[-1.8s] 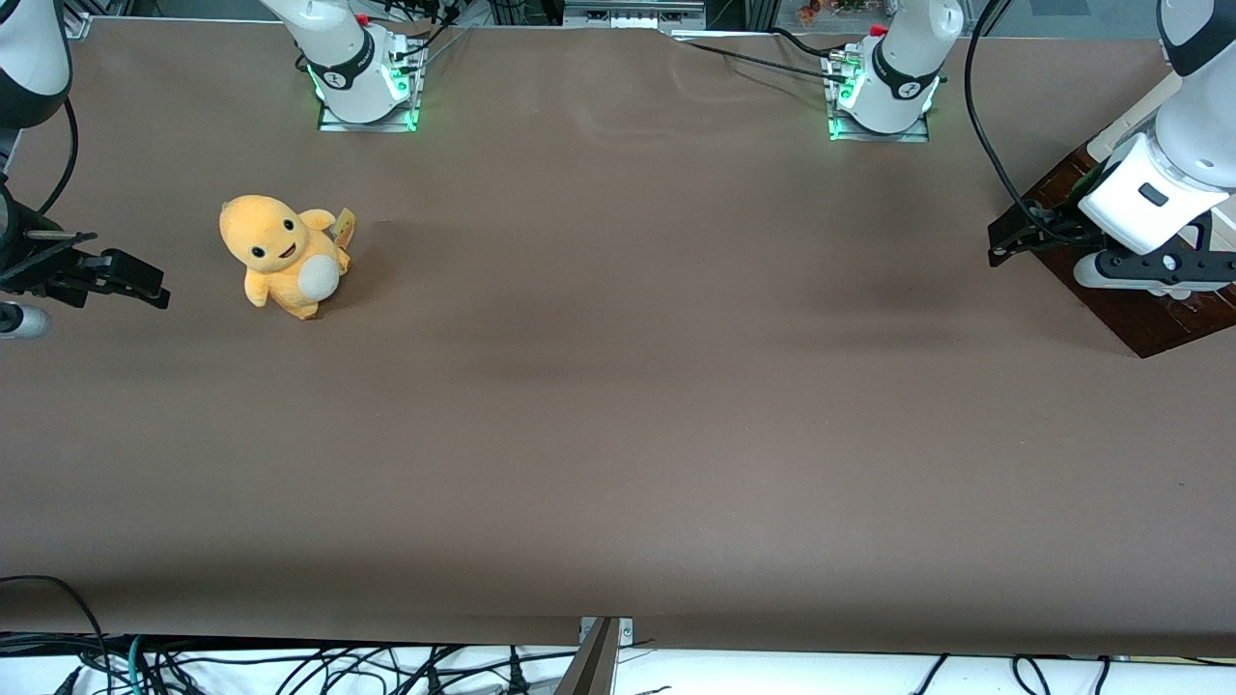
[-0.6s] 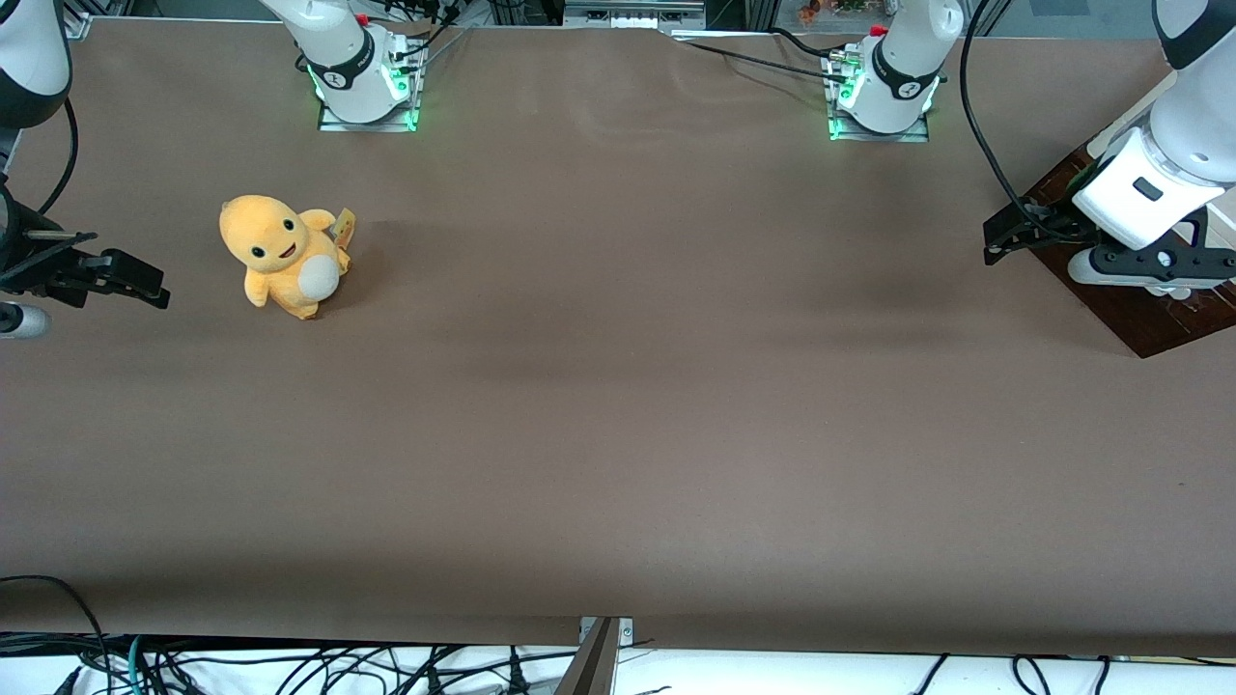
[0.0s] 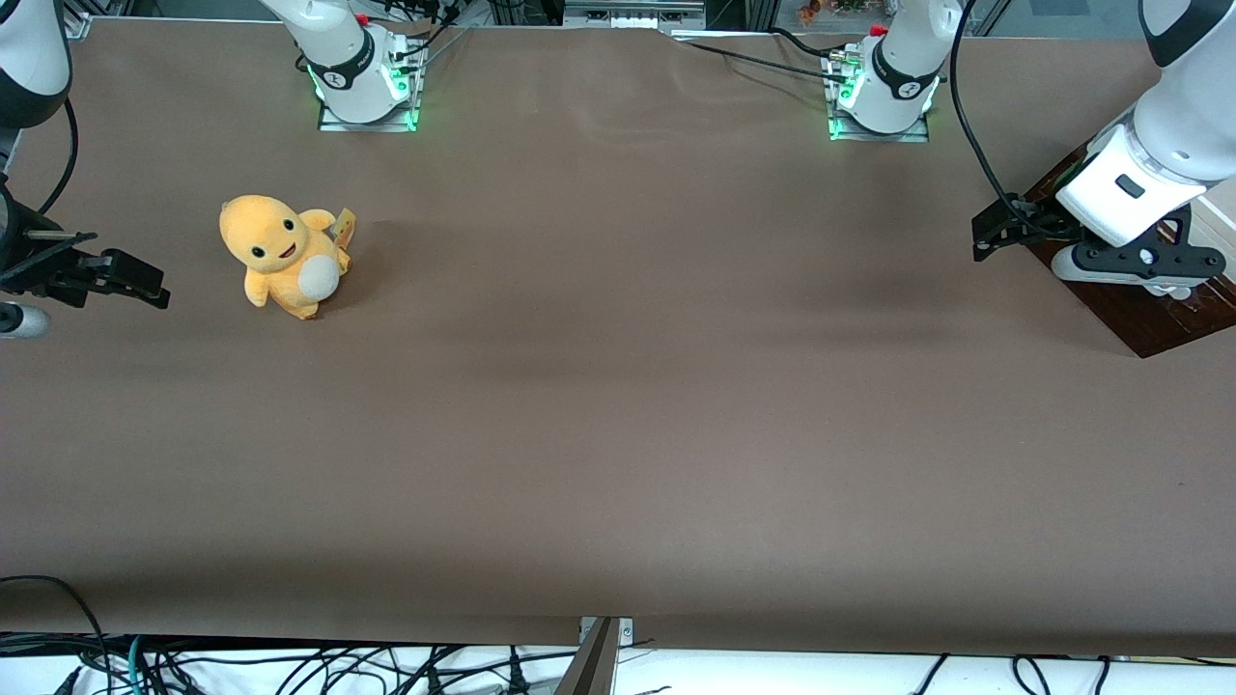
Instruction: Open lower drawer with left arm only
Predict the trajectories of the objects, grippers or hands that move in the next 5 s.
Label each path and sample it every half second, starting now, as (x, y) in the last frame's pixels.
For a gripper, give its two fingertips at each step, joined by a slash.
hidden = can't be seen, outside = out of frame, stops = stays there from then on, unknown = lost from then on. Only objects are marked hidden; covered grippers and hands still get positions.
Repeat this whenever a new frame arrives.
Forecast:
gripper: (977, 255)/(1054, 259) (967, 258)/(1040, 262) (957, 282)/(1026, 279) (1034, 273)/(1112, 260) (1034, 272)/(1100, 249) (1036, 263)/(1085, 243) (1094, 258)/(1144, 237) (1107, 256)/(1145, 239) (1105, 253)/(1129, 239) (1113, 251)/(1133, 239) (1120, 248)/(1132, 240)

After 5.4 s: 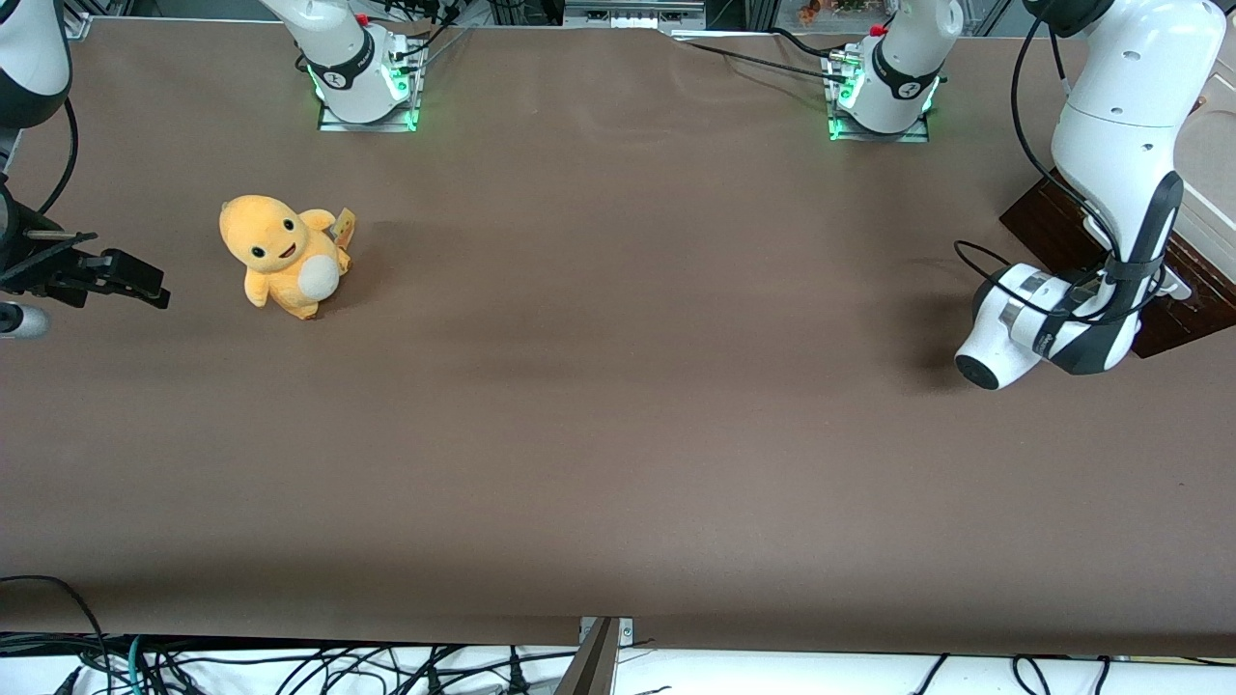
dark wooden lower drawer with metal handle: (1157, 243) (1157, 243) (1151, 247) (1144, 252) (1135, 258) (1131, 261) stops
gripper: (1120, 248)/(1128, 243) (1119, 248)/(1128, 243) (1113, 252)/(1122, 247) (1105, 259)/(1113, 254) (1092, 269)/(1101, 264) (1087, 273)/(1095, 268) stops

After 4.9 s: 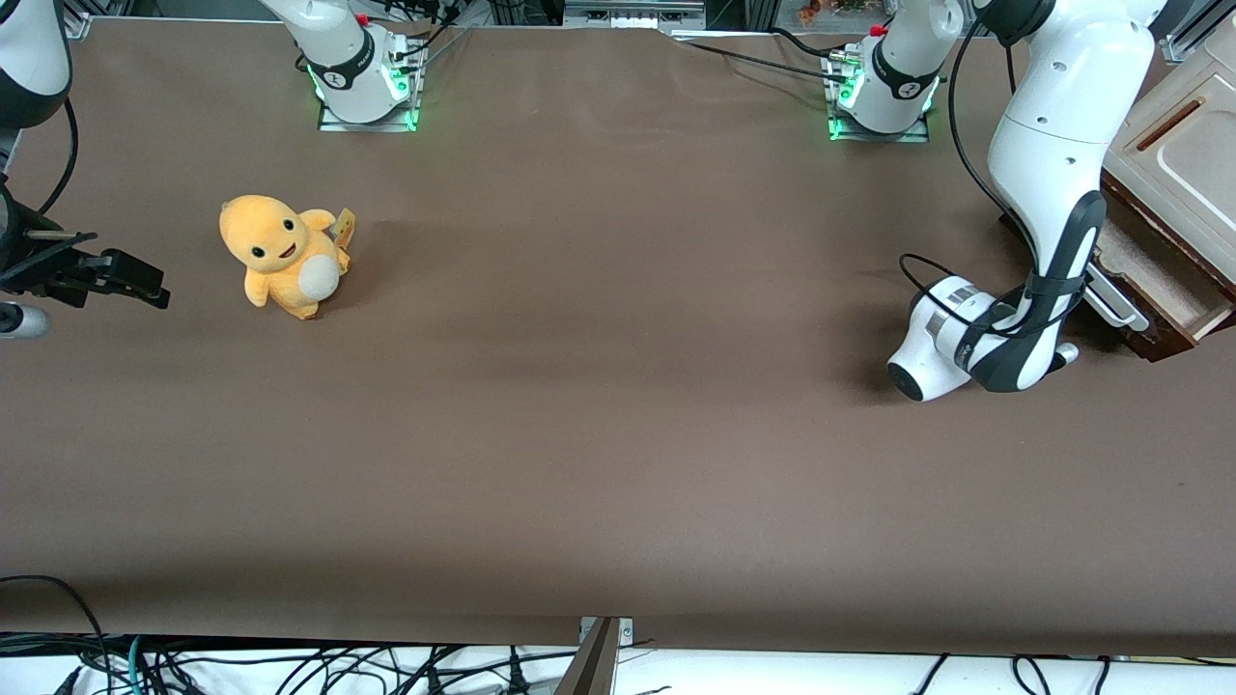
gripper: (1080, 278)/(1088, 273) (1077, 280)/(1085, 275) (1076, 281)/(1083, 276) (1065, 279)/(1077, 272) (1045, 288)/(1082, 265) (1031, 288)/(1074, 262) (1008, 278)/(1075, 252) (982, 278)/(1057, 260) (978, 263)/(1056, 259) (962, 271)/(1043, 274) (980, 268)/(1059, 278)

